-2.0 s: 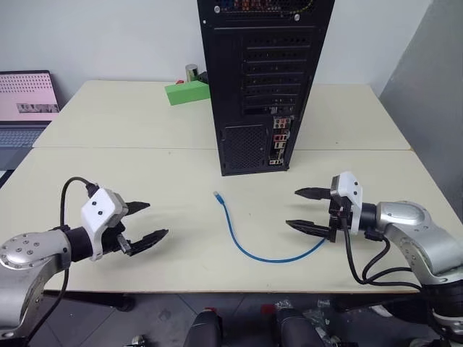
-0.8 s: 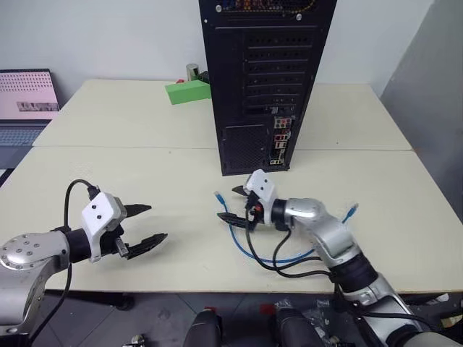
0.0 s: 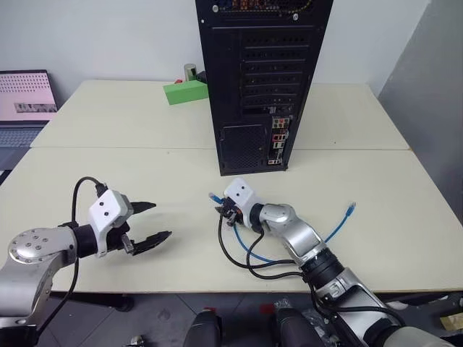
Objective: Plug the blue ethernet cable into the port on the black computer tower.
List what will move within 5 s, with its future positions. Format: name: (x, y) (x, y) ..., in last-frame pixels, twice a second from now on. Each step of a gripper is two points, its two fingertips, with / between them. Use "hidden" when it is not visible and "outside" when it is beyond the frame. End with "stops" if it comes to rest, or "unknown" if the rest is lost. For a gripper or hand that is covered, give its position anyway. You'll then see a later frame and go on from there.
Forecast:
blue ethernet cable: (285, 260) (305, 260) (316, 262) (318, 262) (318, 262) (320, 263) (320, 264) (322, 262) (323, 262) (323, 262) (331, 252)
left gripper: (156, 205)/(172, 232) (189, 202)/(200, 231) (224, 207)/(228, 241) (231, 212)/(233, 234) (234, 219)/(234, 226) (240, 215)/(239, 222) (241, 217)/(239, 225) (242, 213)/(239, 222) (243, 211)/(241, 220) (245, 210)/(243, 220) (215, 172)/(234, 197)
right gripper: (219, 202)/(216, 208) (236, 205)/(235, 210) (245, 215)/(244, 220) (244, 216)/(243, 222) (245, 218)/(245, 224) (272, 204)/(271, 228) (256, 207)/(251, 228) (249, 210)/(243, 230) (247, 213)/(243, 225) (248, 215)/(246, 219) (267, 184)/(265, 188)

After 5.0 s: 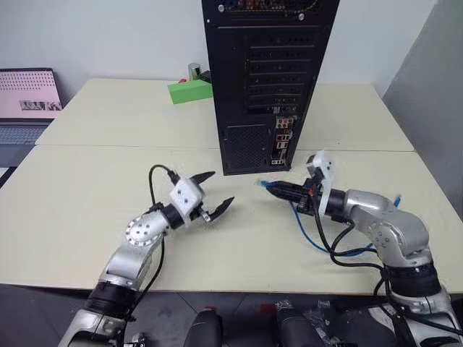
blue ethernet cable: (331, 252) (339, 243) (333, 237) (326, 231) (326, 229) (325, 227) (324, 228) (322, 227) (320, 225) (317, 223) (314, 220)
left gripper: (215, 172)/(234, 197) (232, 155)/(263, 174) (221, 153)/(248, 173) (211, 149)/(235, 172) stops
right gripper: (267, 184)/(265, 188) (289, 158)/(285, 162) (285, 152)/(281, 156) (281, 147)/(278, 150) (282, 144)/(279, 148) (284, 142)/(280, 145) (282, 142)/(279, 146) (281, 142)/(277, 146) (279, 140)/(276, 144) (276, 138)/(272, 142) (273, 137)/(269, 141)

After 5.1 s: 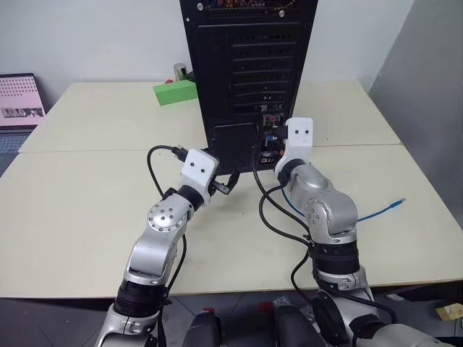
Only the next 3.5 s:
blue ethernet cable: (313, 220) (311, 219) (309, 219) (307, 218) (306, 216) (304, 215) (301, 214) (298, 213)
left gripper: (212, 148)/(238, 170) (210, 149)/(237, 170) (209, 150)/(236, 170) (208, 151)/(235, 171) (203, 151)/(230, 171) (200, 150)/(227, 171) stops
right gripper: (272, 137)/(268, 140) (269, 136)/(266, 139) (268, 135)/(264, 139) (266, 134)/(263, 138) (266, 133)/(262, 137) (264, 132)/(261, 136) (262, 131)/(258, 134) (259, 129)/(255, 133)

